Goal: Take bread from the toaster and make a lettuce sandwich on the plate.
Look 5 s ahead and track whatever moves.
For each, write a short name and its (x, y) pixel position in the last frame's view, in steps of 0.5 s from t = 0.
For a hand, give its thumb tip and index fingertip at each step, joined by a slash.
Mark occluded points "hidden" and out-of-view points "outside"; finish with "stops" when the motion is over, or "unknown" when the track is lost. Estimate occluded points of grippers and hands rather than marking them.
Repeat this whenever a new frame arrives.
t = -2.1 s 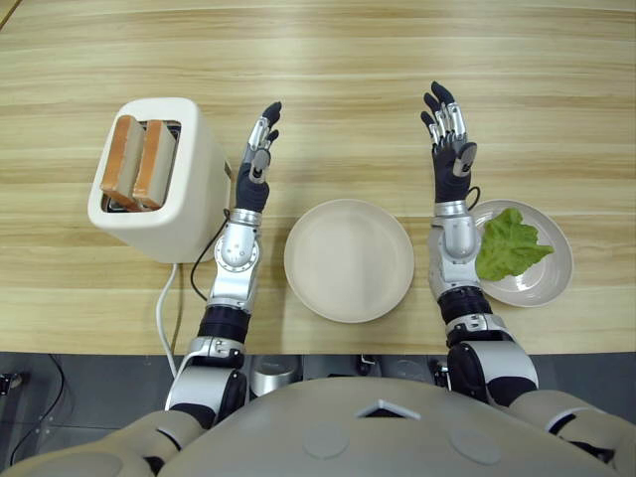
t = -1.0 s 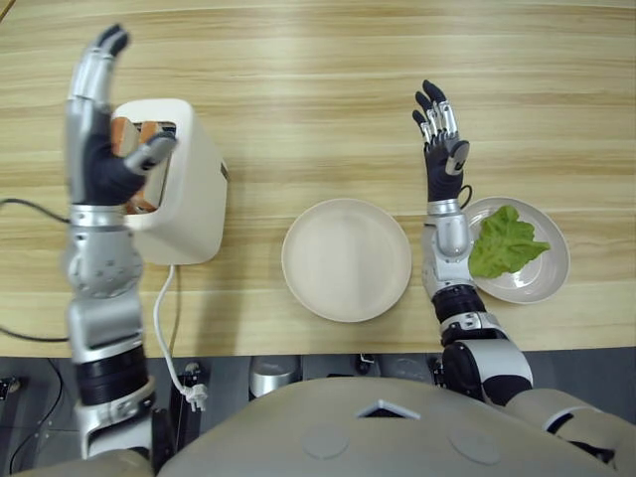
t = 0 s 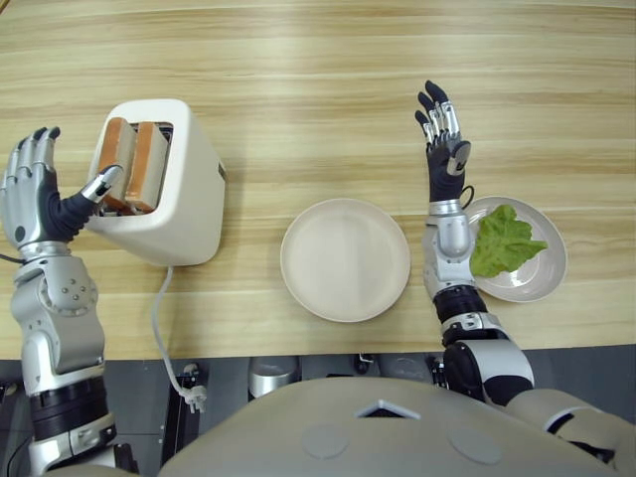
bread slice: (120, 167) (116, 167) (114, 166) (116, 134) (115, 54) (340, 205) (347, 232) (354, 259) stops
bread slice: (150, 170) (147, 170) (146, 170) (149, 168) (156, 162) (159, 160) (157, 165) (155, 169) (154, 171) (152, 169) (150, 166)
green lettuce leaf: (505, 243) (505, 243) (505, 243) (506, 244) (509, 245) (508, 247) (509, 242) (510, 236) (504, 230) (471, 203) (400, 222)
glossy shallow dish: (512, 249) (512, 249) (512, 249) (513, 250) (516, 252) (514, 252) (516, 245) (519, 237) stops
left robot hand: (120, 169)/(57, 129) (128, 168)/(74, 129) (123, 172)/(79, 132) (114, 135)/(75, 95) (93, 44)/(56, 3) (330, 187)/(328, 159) (341, 212)/(340, 185) (351, 238)/(353, 212) (359, 240)/(360, 209) (352, 206)/(348, 158) (272, 141)/(252, 66)
right robot hand: (466, 142)/(427, 81) (469, 142)/(433, 79) (468, 142)/(432, 78) (467, 141)/(433, 77) (470, 139)/(437, 74) (494, 208)/(512, 122) (508, 227)/(520, 167) (522, 247)/(528, 212) (523, 245)/(527, 221) (496, 213)/(497, 188) (424, 220)/(420, 198)

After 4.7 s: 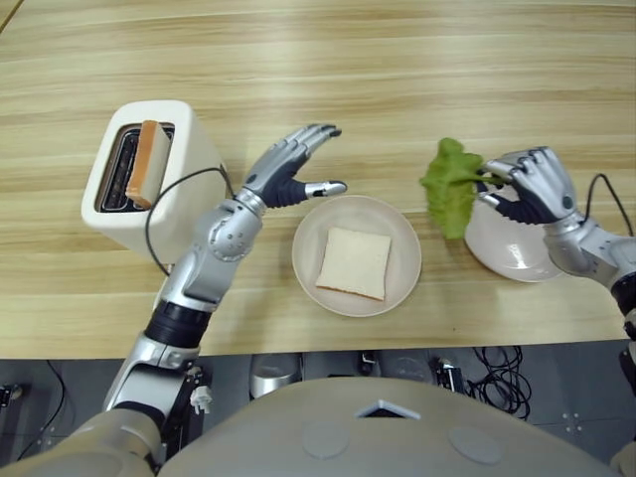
bread slice: (150, 167) (150, 166) (150, 166) (150, 166) (154, 162) (128, 87) (193, 93) (328, 199) (351, 241) (356, 242) (355, 256)
green lettuce leaf: (453, 186) (365, 246) (358, 253) (354, 257) (349, 261) (349, 261) (350, 261) (354, 264) (357, 271) (354, 275) (354, 285)
left robot hand: (346, 187)/(339, 130) (224, 110)/(195, 23) (188, 146)/(148, 89) (158, 163)/(109, 118) (154, 154)/(121, 107) (123, 68)/(86, 41) (185, 69)/(160, 53) (319, 174)/(319, 158) (344, 210)/(351, 198) (360, 211)/(361, 201) (360, 227)/(361, 218)
right robot hand: (480, 195)/(480, 170) (387, 237)/(381, 217) (376, 243)/(369, 223) (369, 245)/(361, 228) (365, 261)/(345, 219) (378, 243)/(356, 185) (396, 226)/(373, 148) (406, 251)/(369, 165) (399, 307)/(338, 235) (397, 319)/(334, 254) (388, 317)/(334, 264)

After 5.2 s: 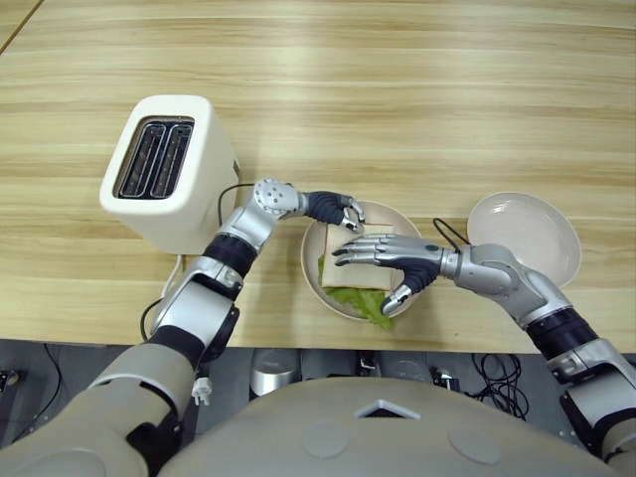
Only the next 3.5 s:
bread slice: (362, 264) (372, 268) (377, 263) (379, 259) (376, 235) (372, 206) (378, 163) (391, 150)
bread slice: (358, 256) (369, 260) (377, 246) (379, 242) (375, 220) (370, 194) (377, 153) (389, 142)
green lettuce leaf: (357, 287) (369, 294) (363, 283) (363, 278) (359, 253) (355, 222) (361, 179) (371, 167)
beige plate: (364, 260) (375, 265) (376, 259) (377, 256) (374, 232) (370, 203) (376, 163) (388, 151)
glossy shallow dish: (525, 242) (527, 247) (531, 247) (532, 246) (528, 245) (524, 244) (528, 246) (541, 253)
left robot hand: (361, 230)/(363, 220) (371, 136)/(367, 118) (323, 194)/(327, 182) (288, 289)/(299, 279) (302, 288)/(312, 279) (327, 261)/(335, 252) (350, 223)/(355, 214) (348, 201)/(350, 169)
right robot hand: (385, 311)/(335, 263) (386, 305)/(346, 264) (433, 218)/(419, 197) (459, 289)/(445, 280) (440, 292)/(427, 286) (410, 268)/(400, 262) (391, 225)/(385, 219) (414, 218)/(373, 180)

